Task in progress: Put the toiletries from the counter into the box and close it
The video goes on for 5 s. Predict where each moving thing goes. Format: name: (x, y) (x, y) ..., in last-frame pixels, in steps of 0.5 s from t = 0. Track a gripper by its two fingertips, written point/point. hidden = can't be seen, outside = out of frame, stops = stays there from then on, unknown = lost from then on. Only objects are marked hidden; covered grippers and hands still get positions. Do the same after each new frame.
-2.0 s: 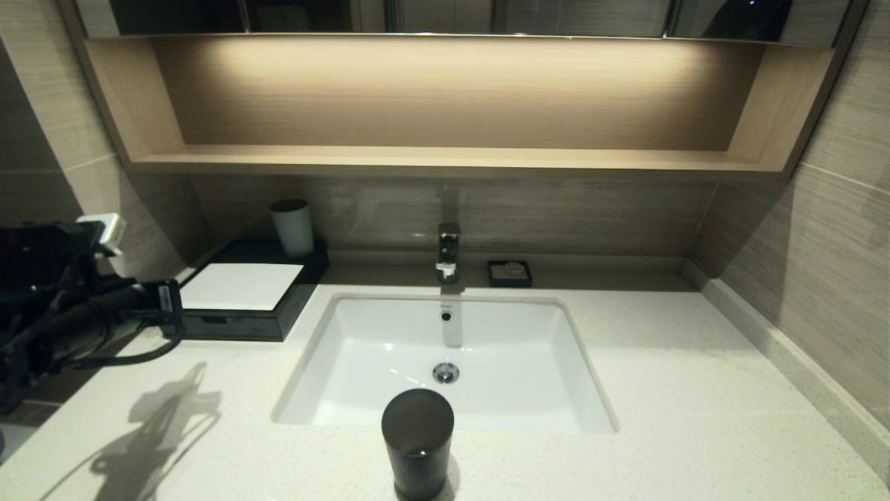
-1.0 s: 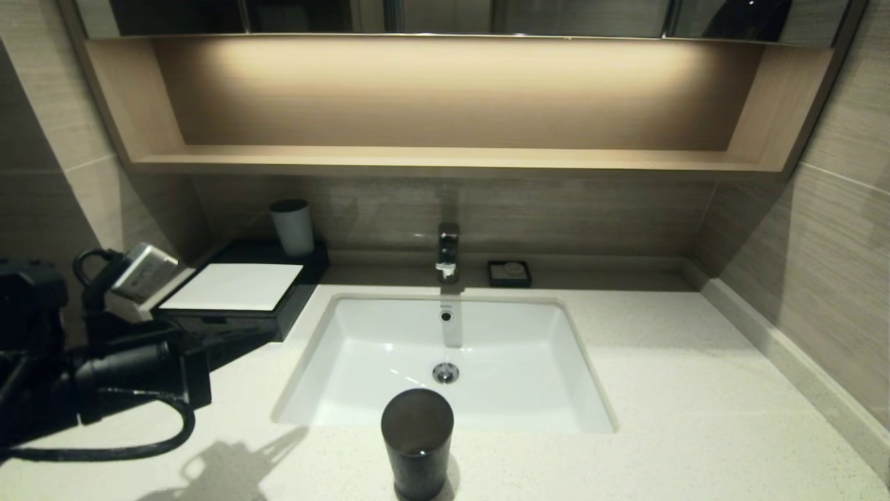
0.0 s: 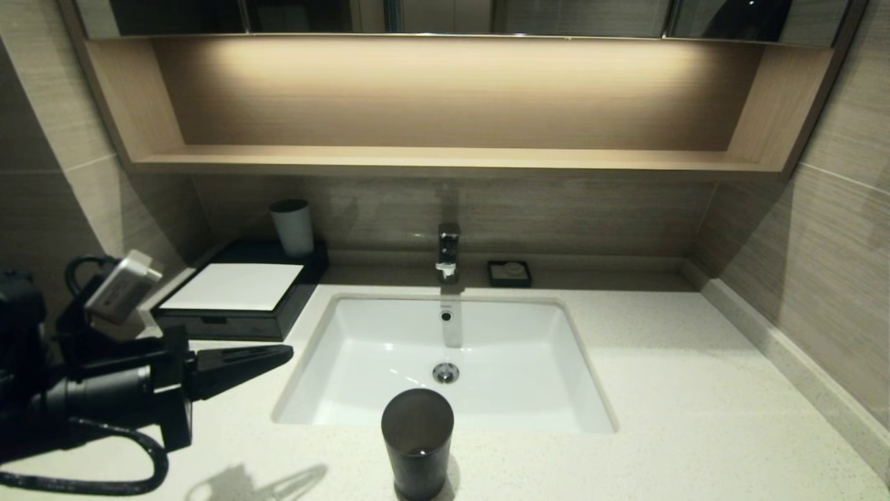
robot's left gripper: (289, 350)/(289, 351) (300, 347)/(301, 348) (316, 393)/(317, 394) (343, 391)/(345, 391) (333, 382)/(382, 385) (329, 394)/(398, 406) (334, 396)/(411, 412) (332, 401)/(409, 420) (334, 408)/(411, 430) (340, 413)/(416, 436) (365, 423)/(390, 430)

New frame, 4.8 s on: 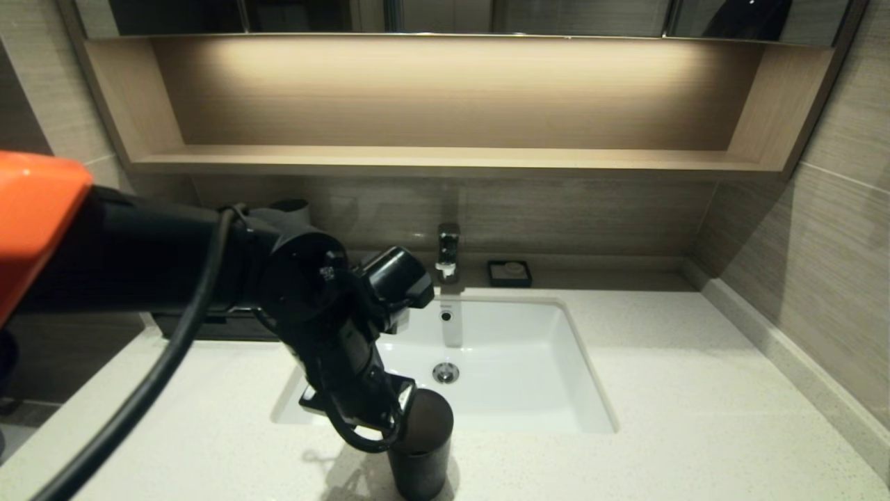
dark translucent cup: (417, 444) (398, 434) (363, 406) (289, 353) (213, 299) (171, 269) (171, 262) (166, 248) (154, 247) (141, 286) (130, 345)
robot's left gripper: (355, 419)/(400, 433) (374, 417)/(377, 418) (338, 390)/(342, 391) (267, 341)/(271, 342) (182, 293)/(186, 293) (136, 263)/(140, 264) (147, 256)/(151, 256) (140, 245)/(144, 245) (140, 236)/(143, 236) (73, 300)/(78, 300) (88, 359)/(92, 358)

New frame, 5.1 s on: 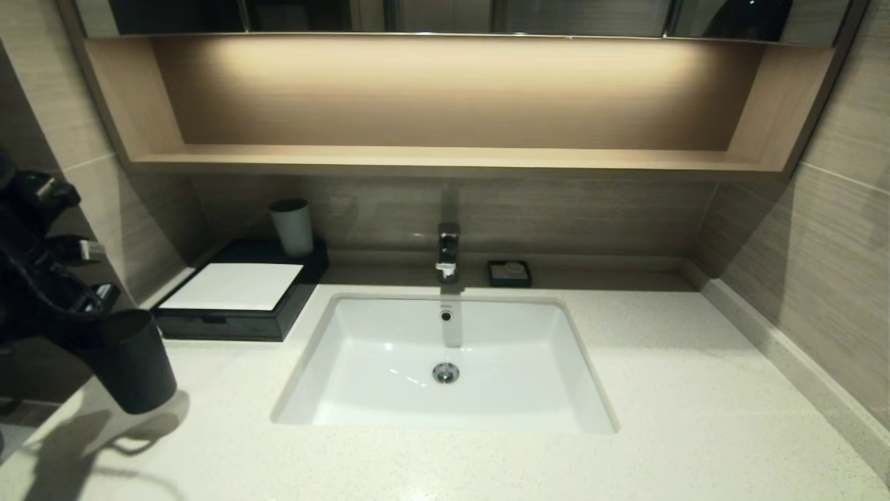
dark translucent cup: (127, 360) (138, 359) (146, 354) (153, 363) (160, 372) stops
robot's left gripper: (98, 361)/(103, 360) (113, 358)/(117, 357) (120, 352)/(124, 352) (102, 359)/(149, 350) (83, 343)/(153, 330) (53, 311)/(137, 294) (46, 306)/(138, 292) (40, 313)/(95, 306) (69, 320)/(72, 320) (65, 391)/(67, 391) (76, 440)/(79, 440)

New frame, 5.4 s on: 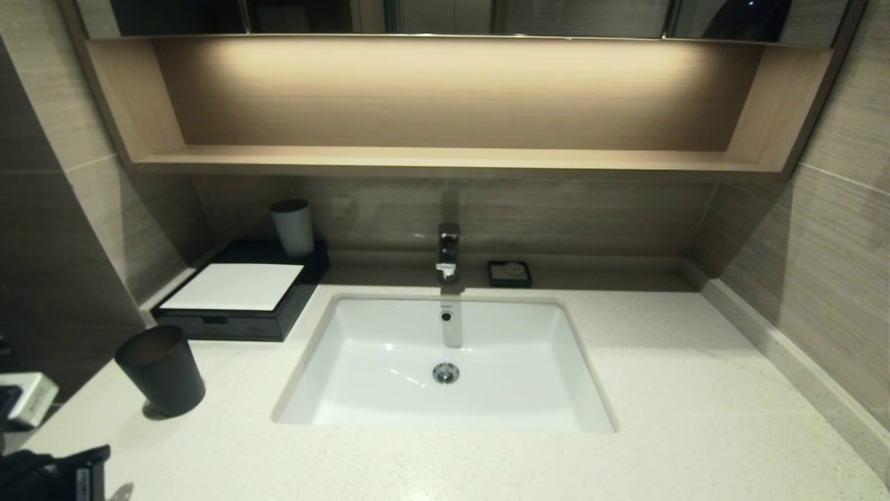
robot's left gripper: (101, 454)/(103, 454) (123, 448)/(125, 448) (113, 442)/(155, 441) (109, 429)/(177, 427) (116, 413)/(190, 411) (127, 399)/(201, 398) (135, 389)/(207, 388) (144, 380)/(214, 379) (146, 378)/(216, 375) (148, 383)/(218, 380) (152, 383)/(216, 380)

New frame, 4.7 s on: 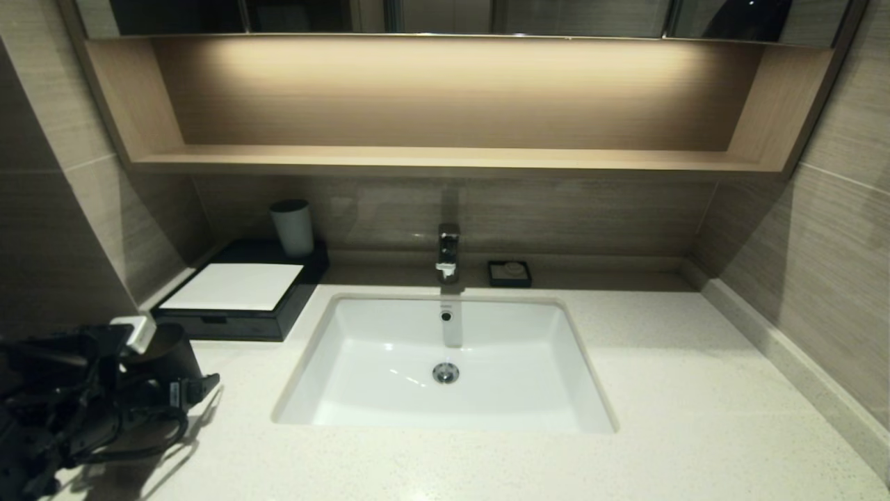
dark translucent cup: (161, 369) (161, 369) (161, 366) (145, 348) (127, 297) (136, 243) (158, 228) (181, 229) (204, 231) (208, 233) (212, 235)
robot's left gripper: (149, 384)/(218, 381) (160, 383)/(208, 381) (162, 385)/(204, 383) (147, 373)/(190, 371) (124, 320)/(170, 317) (131, 258)/(175, 256) (164, 237)/(202, 236) (186, 239)/(220, 238) (203, 246)/(235, 245) (207, 250)/(239, 249) (209, 253)/(241, 253)

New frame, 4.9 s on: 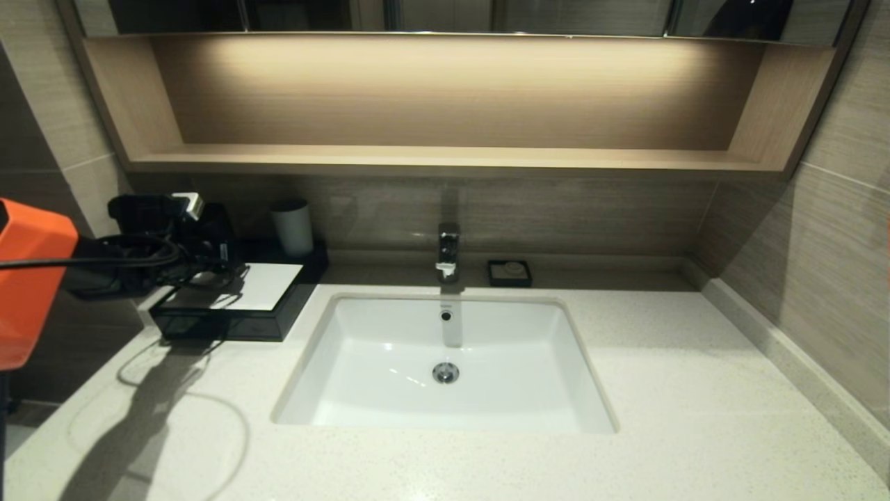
robot's left gripper: (209, 251)/(240, 251) (210, 255)/(241, 254) (211, 254)/(242, 253) (212, 256)/(243, 255) (207, 257)/(249, 256) (195, 256)/(246, 254) (192, 258)/(227, 257) (203, 272)/(204, 272) (206, 276)/(208, 276) (210, 273)/(211, 273) (213, 268)/(214, 268)

